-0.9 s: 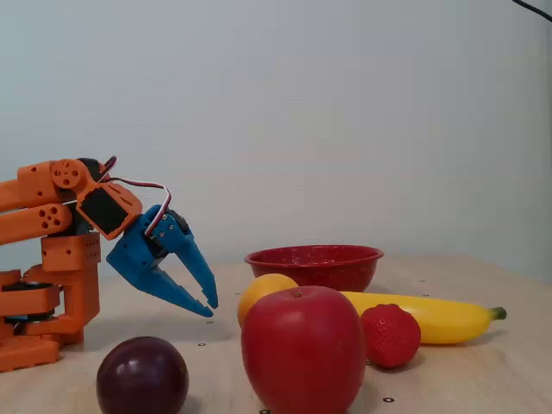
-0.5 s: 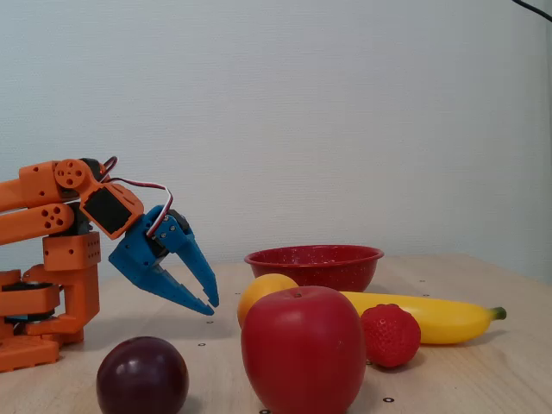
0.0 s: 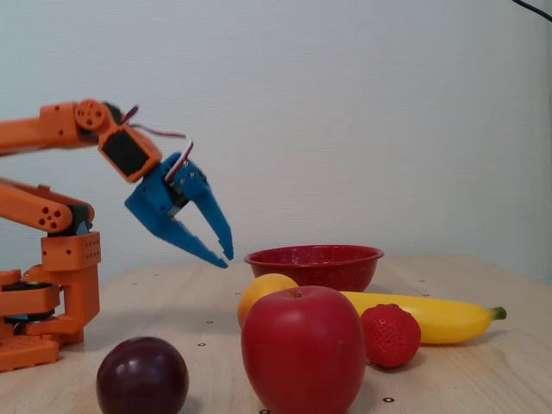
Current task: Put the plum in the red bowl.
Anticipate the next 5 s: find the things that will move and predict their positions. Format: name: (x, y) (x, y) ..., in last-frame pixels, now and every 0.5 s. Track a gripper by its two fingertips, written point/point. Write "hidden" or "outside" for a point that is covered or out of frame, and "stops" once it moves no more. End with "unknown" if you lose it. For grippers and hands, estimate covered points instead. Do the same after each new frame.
dark purple plum: (142, 380) (142, 380) (142, 380) (141, 380) (139, 380) (136, 381) (127, 366) (219, 193) (270, 145) (290, 205) (324, 257)
blue robot gripper: (226, 266)/(231, 258) (208, 254)/(217, 248) (126, 306)/(187, 298) (79, 347)/(171, 336) (82, 371)/(179, 356) (86, 395)/(187, 376) (79, 386)/(184, 372) (184, 217)/(267, 191) (249, 167)/(303, 139) (270, 221)/(316, 205) (283, 236)/(323, 222)

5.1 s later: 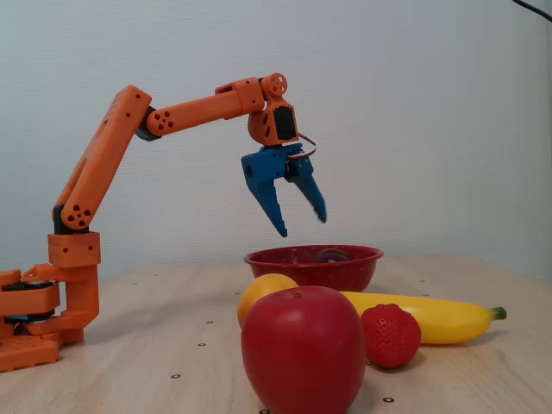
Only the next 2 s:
blue robot gripper: (285, 236)/(324, 222) (259, 249)/(287, 237) (233, 262)/(249, 252) (207, 275)/(211, 267) (216, 297)/(220, 290)

